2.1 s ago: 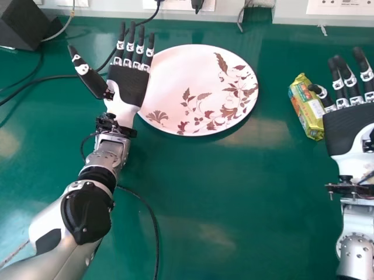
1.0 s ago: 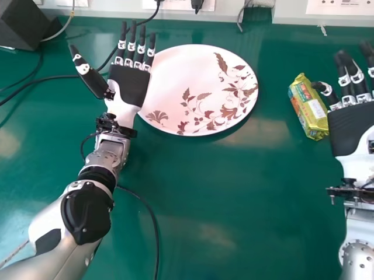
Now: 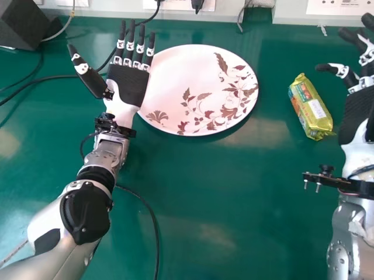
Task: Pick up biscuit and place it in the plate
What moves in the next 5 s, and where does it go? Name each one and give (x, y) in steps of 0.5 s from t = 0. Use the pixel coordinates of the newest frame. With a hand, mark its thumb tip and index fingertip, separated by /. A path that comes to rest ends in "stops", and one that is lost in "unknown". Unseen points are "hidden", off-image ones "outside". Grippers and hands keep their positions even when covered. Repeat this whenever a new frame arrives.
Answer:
right robot hand: (373, 47)/(365, 17) (358, 36)/(358, 9) (326, 32)/(350, 2) (293, 43)/(335, 3) (268, 59)/(321, 10) (263, 67)/(320, 16) (265, 69)/(326, 17) (267, 71)/(331, 19) (271, 76)/(329, 31) (276, 81)/(328, 43) (279, 87)/(326, 57)

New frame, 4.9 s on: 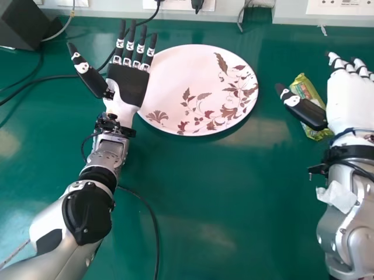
right robot hand: (278, 86)/(327, 54) (281, 92)/(325, 65) (278, 98)/(320, 75) (278, 104)/(320, 84) (279, 108)/(319, 89) (284, 108)/(325, 91) (290, 107)/(333, 93) (294, 105)/(340, 92) (286, 108)/(328, 93) (284, 112)/(322, 95) (287, 112)/(327, 96)

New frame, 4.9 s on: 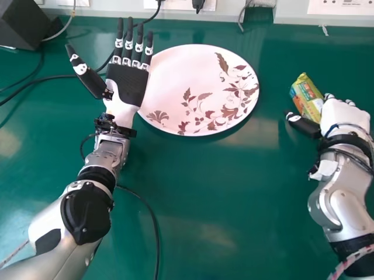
yellow-green biscuit packet: (311, 107) (313, 107) (313, 107) (314, 107) (317, 106) (319, 106) (319, 106) (317, 105) (312, 104) (310, 92) (307, 86)
left robot hand: (68, 46)/(120, 19) (68, 47)/(120, 18) (66, 49)/(116, 18) (64, 51)/(113, 18) (59, 59)/(103, 21) (62, 58)/(106, 22) (61, 58)/(106, 23) (62, 57)/(108, 22) stops
right robot hand: (286, 113)/(326, 96) (289, 111)/(330, 96) (292, 113)/(332, 98) (296, 115)/(333, 99) (305, 108)/(333, 102) (307, 107)/(334, 102) (307, 107)/(334, 102) (305, 106)/(333, 102) (302, 105)/(329, 100) (300, 95)/(329, 90) (297, 91)/(327, 85)

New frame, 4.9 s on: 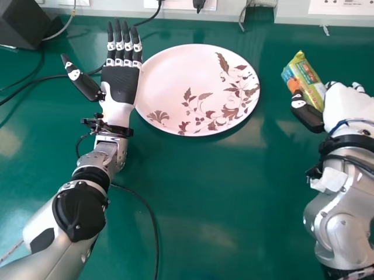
yellow-green biscuit packet: (307, 87) (306, 80) (306, 66) (300, 60) (293, 54) (285, 49) (268, 51) (250, 54) (237, 61) (224, 68) (215, 76)
left robot hand: (63, 55)/(109, 22) (63, 55)/(109, 22) (64, 55)/(110, 23) (64, 55)/(111, 23) (64, 55)/(111, 23) (64, 55)/(112, 23) (65, 55)/(113, 23) (65, 54)/(114, 23) (67, 53)/(117, 22) stops
right robot hand: (297, 92)/(327, 86) (296, 86)/(326, 80) (296, 75)/(327, 68) (289, 68)/(321, 60) (283, 62)/(314, 53) (275, 58)/(306, 47) (259, 60)/(288, 47) (243, 63)/(269, 47) (232, 71)/(256, 55) (219, 79)/(244, 61) (211, 86)/(234, 68)

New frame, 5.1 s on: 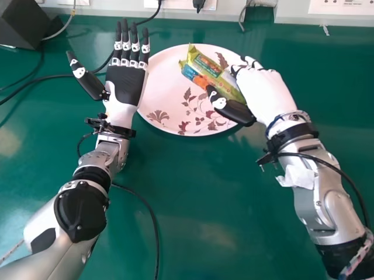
yellow-green biscuit packet: (213, 78) (211, 85) (209, 92) (207, 95) (205, 96) (204, 97) (204, 101) stops
left robot hand: (69, 52)/(119, 22) (69, 51)/(119, 21) (71, 50)/(121, 18) (72, 50)/(122, 17) (72, 50)/(122, 17) (72, 50)/(122, 17) (67, 45)/(117, 13) (65, 43)/(117, 10) stops
right robot hand: (209, 87)/(231, 70) (207, 93)/(228, 77) (205, 101)/(224, 84) (203, 103)/(222, 87) (200, 102)/(218, 86) (198, 102)/(215, 85) (194, 107)/(212, 89) (191, 111)/(209, 86) (192, 111)/(210, 82) (193, 104)/(212, 73) (190, 97)/(209, 66)

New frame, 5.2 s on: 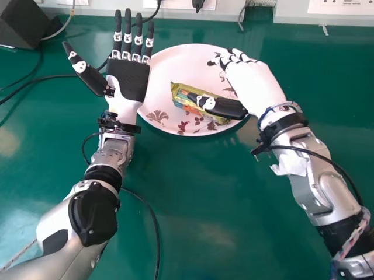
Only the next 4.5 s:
left robot hand: (65, 43)/(118, 11) (66, 44)/(118, 12) (67, 43)/(120, 13) (68, 43)/(120, 14) (69, 43)/(119, 15) (67, 44)/(118, 16) (54, 30)/(108, 9) (39, 13)/(97, 0) (30, 0)/(94, 0) (57, 0)/(120, 0)
right robot hand: (189, 95)/(208, 64) (187, 89)/(208, 54) (186, 84)/(207, 47) (187, 77)/(210, 38) (193, 69)/(217, 29) (206, 58)/(230, 15) (227, 39)/(250, 11) (251, 19)/(272, 10) (304, 0)/(311, 0) (373, 0)/(359, 0)

